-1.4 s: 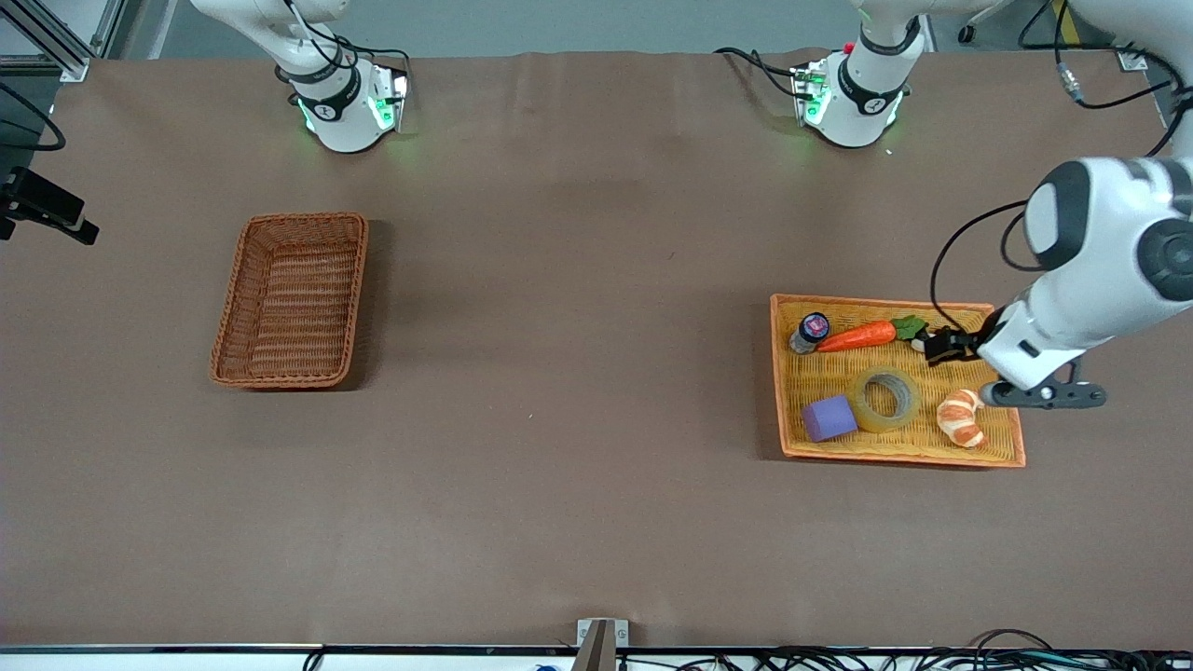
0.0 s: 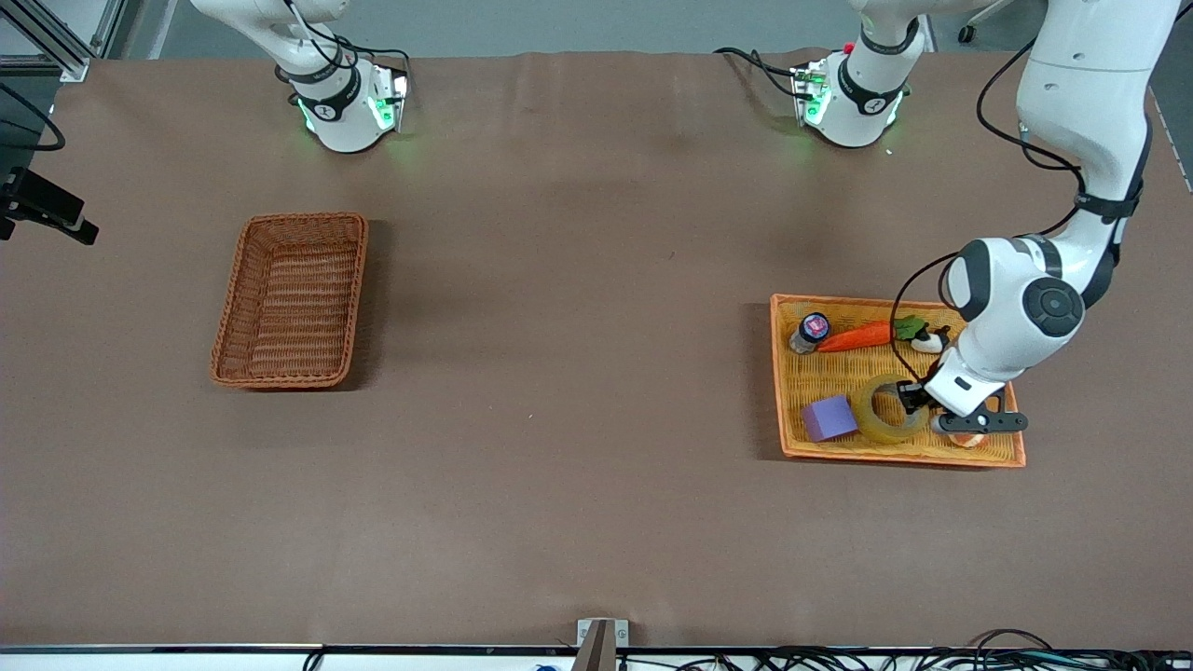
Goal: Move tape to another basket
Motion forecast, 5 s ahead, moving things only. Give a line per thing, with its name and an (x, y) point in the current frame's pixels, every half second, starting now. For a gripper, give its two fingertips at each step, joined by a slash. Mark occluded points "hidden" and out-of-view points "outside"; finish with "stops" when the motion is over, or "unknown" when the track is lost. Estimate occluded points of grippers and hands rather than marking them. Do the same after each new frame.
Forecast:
yellow tape roll: (887, 408) (779, 383) (670, 358) (569, 348) (546, 346) stops
robot's left gripper: (921, 395)/(932, 395) (910, 365)/(924, 365) (718, 343)/(731, 341) (592, 333)/(603, 331) (564, 337)/(589, 332) (628, 377)/(686, 356) (853, 367)/(926, 346) (1005, 307)/(1093, 293) (1051, 244)/(1145, 234) stops
robot's right gripper: (14, 233)/(92, 237) (13, 233)/(92, 237) (13, 233)/(91, 237) (13, 233)/(91, 237) (13, 233)/(91, 237) (48, 243)/(125, 244) (258, 312)/(328, 312) (449, 341)/(508, 341) (499, 349)/(550, 345) (513, 343)/(560, 338) (515, 347)/(547, 344)

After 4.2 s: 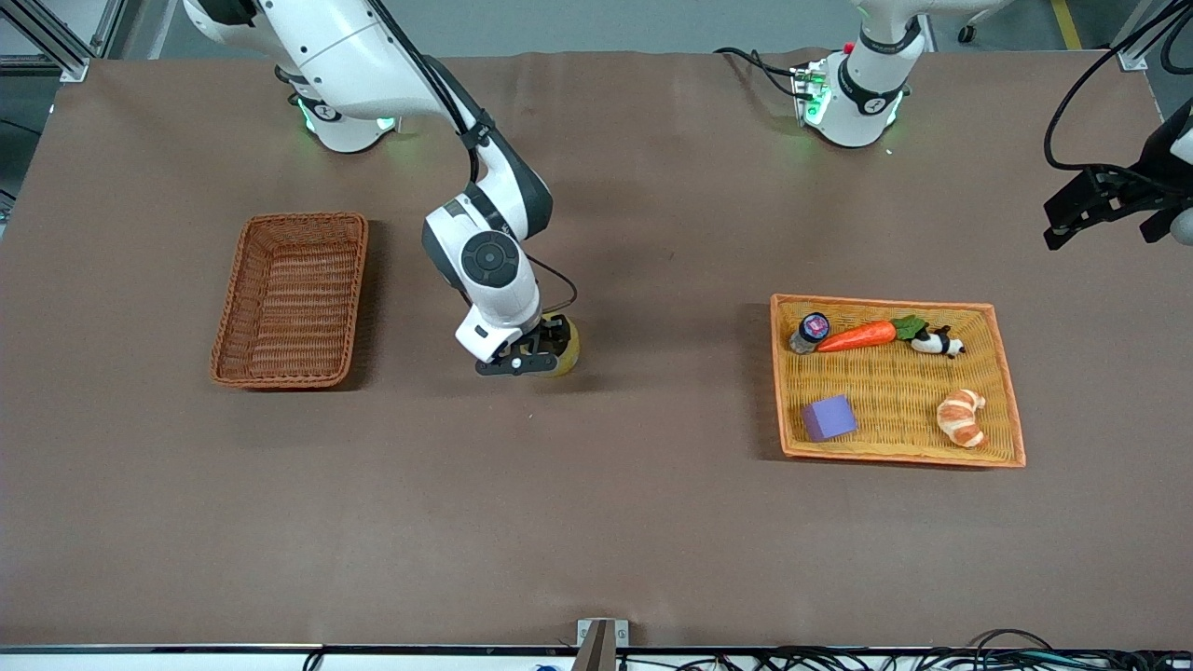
yellow tape roll: (546, 343) (546, 343) (547, 342) (506, 336) (376, 314) (276, 291) (278, 285) (299, 287) stops
robot's left gripper: (1055, 241)/(1150, 232) (1049, 242)/(1142, 234) (1047, 241)/(1141, 235) (1039, 241)/(1133, 236) (1017, 235)/(1108, 232) (1008, 230)/(1099, 229) stops
robot's right gripper: (504, 347)/(553, 343) (512, 345)/(557, 339) (521, 346)/(540, 345) (494, 342)/(506, 343) (327, 317)/(341, 317) (228, 301)/(240, 299) (256, 294)/(268, 292) (272, 295)/(283, 293) (263, 297)/(297, 290) (197, 296)/(252, 289) (96, 283)/(163, 288)

